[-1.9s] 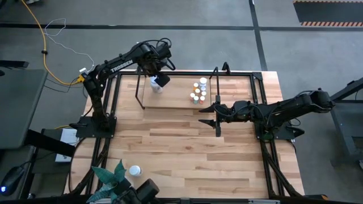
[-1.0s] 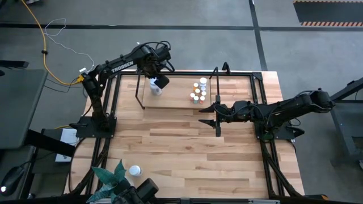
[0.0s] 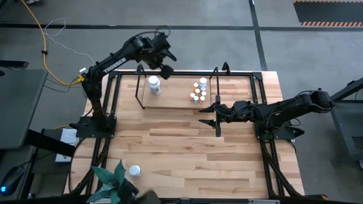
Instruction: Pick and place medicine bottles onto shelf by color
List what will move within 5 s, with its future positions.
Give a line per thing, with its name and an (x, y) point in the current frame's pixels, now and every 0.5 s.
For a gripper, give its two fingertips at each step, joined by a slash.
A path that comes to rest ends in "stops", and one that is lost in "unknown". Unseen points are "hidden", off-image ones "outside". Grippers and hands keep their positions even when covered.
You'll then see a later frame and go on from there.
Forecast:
robot's left gripper: (159, 66)/(167, 73) (163, 107)/(167, 120) (139, 151)/(143, 164) (137, 162)/(141, 175) (131, 163)/(135, 175) (134, 165)/(138, 177) (133, 165)/(137, 176) (134, 168)/(136, 176) (157, 149)/(157, 157) (159, 100)/(162, 107) (160, 96)/(163, 102)

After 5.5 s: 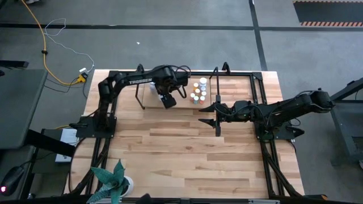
robot's left gripper: (161, 92)/(164, 99) (161, 89)/(164, 95) (161, 88)/(165, 97) (170, 82)/(175, 91) (179, 88)/(182, 99) (163, 105)/(164, 118) (158, 101)/(161, 112) (145, 105)/(145, 115) (140, 105)/(141, 108) (142, 107)/(142, 107) (143, 108)/(143, 108)
robot's right gripper: (198, 119)/(198, 111) (198, 119)/(198, 111) (198, 119)/(198, 111) (198, 119)/(199, 111) (198, 120)/(199, 112) (198, 113)/(200, 105) (198, 113)/(200, 105) (198, 113)/(200, 106) (198, 113)/(200, 105) (202, 110)/(203, 104) (213, 109)/(213, 109)

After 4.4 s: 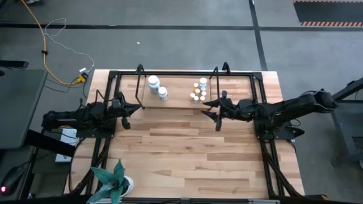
robot's right gripper: (201, 111)/(202, 104) (209, 111)/(209, 111) (228, 107)/(228, 107) (230, 116)/(230, 116) (228, 118)/(228, 118) (228, 116)/(228, 116) (226, 119)/(226, 119) (228, 118)/(228, 118) (228, 112)/(228, 112) stops

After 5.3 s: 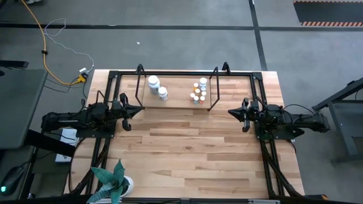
robot's left gripper: (143, 108)/(143, 108) (142, 105)/(142, 105) (141, 103)/(141, 103) (141, 103)/(141, 103) (141, 103)/(141, 103) (142, 104)/(142, 104) (142, 104)/(142, 104) (142, 108)/(142, 108) (139, 129)/(139, 129) (138, 132)/(138, 132) (138, 132)/(138, 132)

